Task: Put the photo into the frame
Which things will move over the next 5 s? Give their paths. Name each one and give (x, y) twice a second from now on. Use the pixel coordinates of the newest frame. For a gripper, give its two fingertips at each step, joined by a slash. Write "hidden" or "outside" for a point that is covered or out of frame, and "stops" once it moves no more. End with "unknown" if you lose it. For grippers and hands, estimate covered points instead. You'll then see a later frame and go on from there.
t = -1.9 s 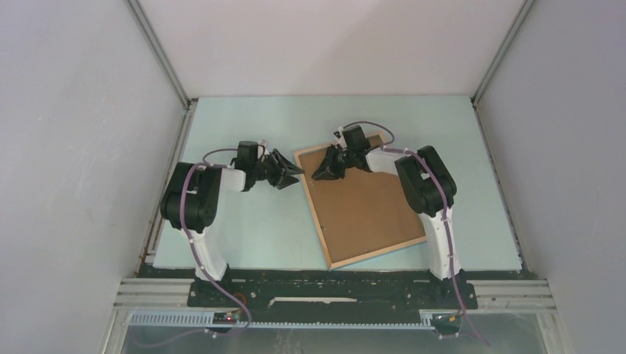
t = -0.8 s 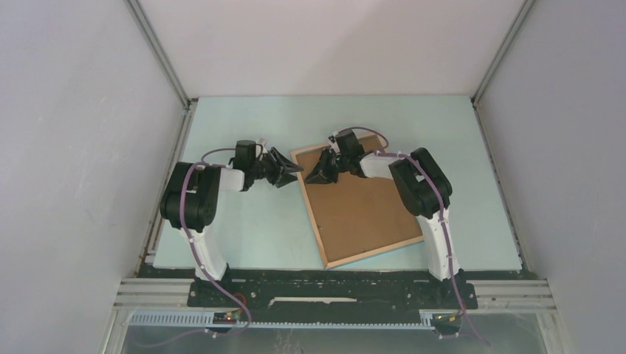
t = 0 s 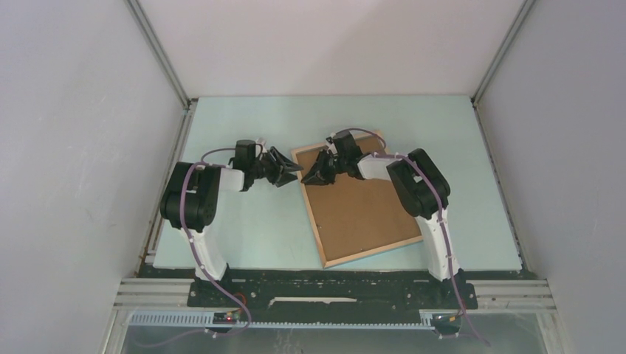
blue wooden picture frame with photo: (356, 196) (354, 195) (354, 195) (354, 195) (354, 195) (354, 195) (352, 193) (349, 191) (342, 187) stops
robot's left gripper: (298, 176)/(303, 168) (298, 173)/(302, 165) (293, 172)/(299, 164) (293, 169)/(299, 162) (295, 169)/(302, 162) (295, 169)/(302, 162) (295, 169)/(302, 161) (294, 165)/(300, 158) (272, 157)/(283, 147) (268, 143)/(282, 132) (279, 165)/(290, 153)
robot's right gripper: (302, 182)/(304, 183) (311, 181)/(315, 183) (383, 178)/(394, 183) (406, 211)/(419, 221) (408, 231)/(414, 239) (409, 231)/(414, 237) (411, 233)/(417, 241) (414, 236)/(416, 238) (408, 209)/(410, 211) (414, 197)/(417, 198) (417, 188)/(420, 189)

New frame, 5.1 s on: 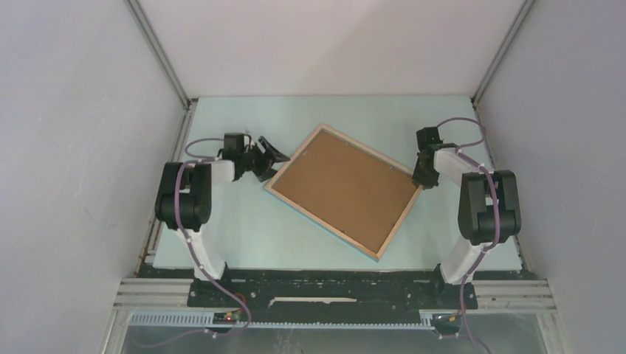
blue wooden picture frame with photo: (347, 187) (360, 195) stops
robot's left gripper: (280, 172)/(290, 159) (293, 196)/(300, 183) (290, 189)/(299, 178) (292, 200)/(301, 191) (293, 200)/(300, 193) (293, 200)/(300, 193) (294, 200)/(300, 192) (294, 200)/(300, 192) (291, 198)/(299, 190) (284, 189)/(294, 183) (276, 170)/(289, 167)
robot's right gripper: (419, 187)/(422, 188) (411, 162)/(425, 164) (370, 146)/(383, 149) (313, 169)/(317, 171) (312, 176)/(313, 177) (310, 180)/(310, 180) (306, 179)/(306, 179) (307, 179)/(307, 179) (321, 168)/(323, 169) (356, 172)/(362, 174) (382, 169)/(395, 172)

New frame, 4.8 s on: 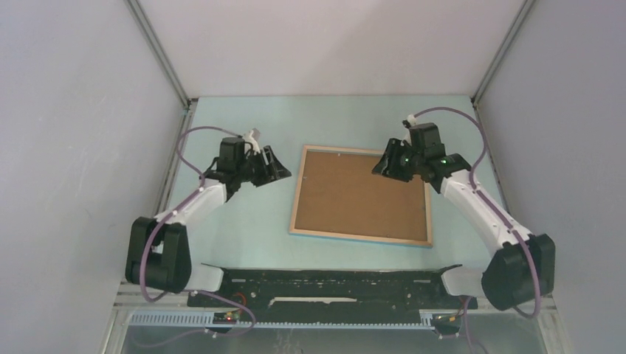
blue wooden picture frame with photo: (363, 195) (363, 195) (363, 195) (363, 195) (363, 195) (363, 195) (363, 195) (379, 198) (384, 188) (368, 166) (351, 164)
robot's left gripper: (278, 178)/(290, 173) (267, 163)/(284, 160) (243, 163)/(264, 155) (243, 167)/(264, 160) (243, 167)/(264, 160) (243, 168)/(264, 161) (245, 168)/(266, 161) (246, 168)/(267, 161) (245, 155)/(265, 146) (248, 158)/(268, 150) (265, 169)/(281, 161)
robot's right gripper: (374, 171)/(384, 174) (357, 194)/(381, 189) (324, 239)/(335, 223) (327, 237)/(330, 232) (326, 237)/(330, 228) (330, 236)/(332, 230) (335, 238)/(339, 230) (336, 231)/(336, 231) (339, 181)/(339, 181) (328, 137)/(328, 137) (315, 124)/(315, 124)

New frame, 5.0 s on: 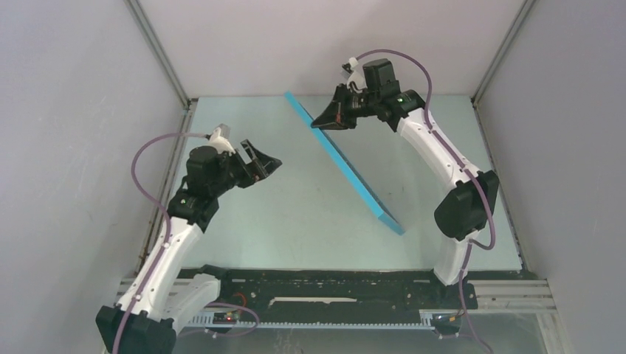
blue wooden picture frame with photo: (350, 164) (355, 160) (357, 175) (356, 195) (353, 199) (353, 199) (353, 199) (358, 197) (367, 190) (386, 175) (402, 165)
robot's left gripper: (263, 169)/(279, 161) (283, 167)/(294, 157) (294, 176)/(303, 162) (298, 190)/(306, 174) (280, 187)/(295, 175) (272, 170)/(291, 160) (265, 184)/(283, 172) (284, 220)/(296, 203) (312, 199)/(320, 181) (331, 169)/(340, 152) (348, 147)/(356, 131)
robot's right gripper: (315, 126)/(315, 126) (330, 108)/(330, 108) (376, 99)/(376, 99) (376, 124)/(376, 124) (366, 138)/(372, 145) (397, 193)/(416, 203) (412, 211)/(427, 225) (403, 147)/(418, 156) (402, 156)/(413, 165) (422, 162)/(431, 175) (442, 150)/(451, 164)

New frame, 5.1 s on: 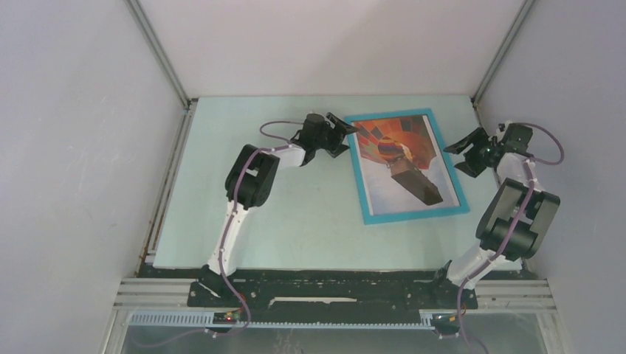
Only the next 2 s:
robot's left gripper: (350, 145)/(358, 130) (373, 139)/(381, 123) (319, 105)/(334, 91) (219, 103)/(243, 108) (134, 111)/(170, 115)
robot's right gripper: (445, 150)/(455, 165) (442, 146)/(455, 159) (401, 146)/(421, 148) (444, 160)/(474, 153) (494, 171)/(532, 166)

